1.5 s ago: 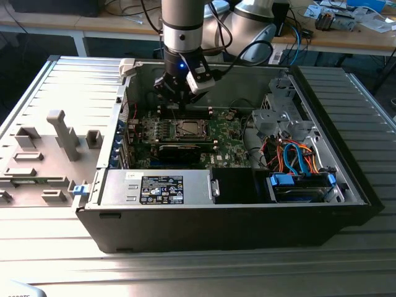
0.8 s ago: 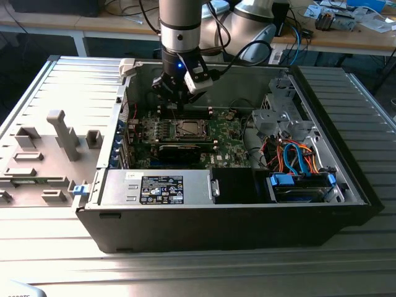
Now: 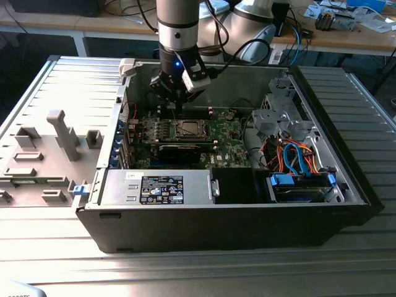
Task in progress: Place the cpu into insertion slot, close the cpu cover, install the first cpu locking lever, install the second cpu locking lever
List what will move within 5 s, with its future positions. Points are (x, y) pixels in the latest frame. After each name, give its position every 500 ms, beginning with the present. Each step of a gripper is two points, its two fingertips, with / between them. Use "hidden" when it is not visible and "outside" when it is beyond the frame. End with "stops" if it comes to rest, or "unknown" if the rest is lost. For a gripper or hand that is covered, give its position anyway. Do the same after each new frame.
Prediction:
gripper: (179, 113)/(179, 113) (178, 112)/(178, 112) (177, 112)/(177, 112) (176, 112)/(176, 112) (174, 112)/(174, 112) (172, 111)/(172, 111) (170, 111)/(169, 111) (166, 111)/(166, 111) (165, 110)/(165, 110) (165, 108)/(165, 108) (165, 105)/(165, 105)

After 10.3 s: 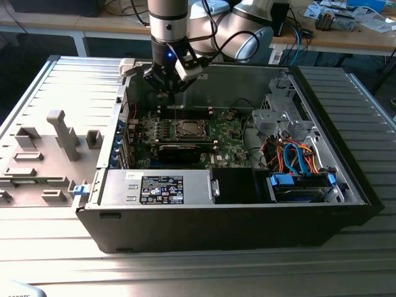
metal cpu locking lever: (176, 112) (177, 112) (178, 112) (180, 112) (182, 113) (184, 113) (186, 114) stops

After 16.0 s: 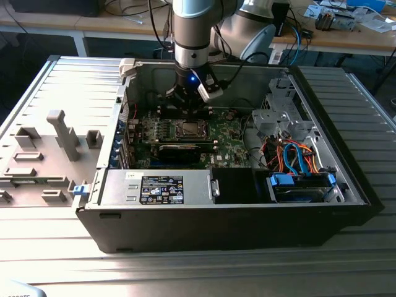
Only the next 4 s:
gripper: (190, 119)/(190, 119) (193, 119)/(193, 119) (196, 118)/(196, 118) (197, 121)/(196, 121) (197, 123)/(197, 123) (197, 120)/(197, 120) (198, 116)/(197, 116) stops

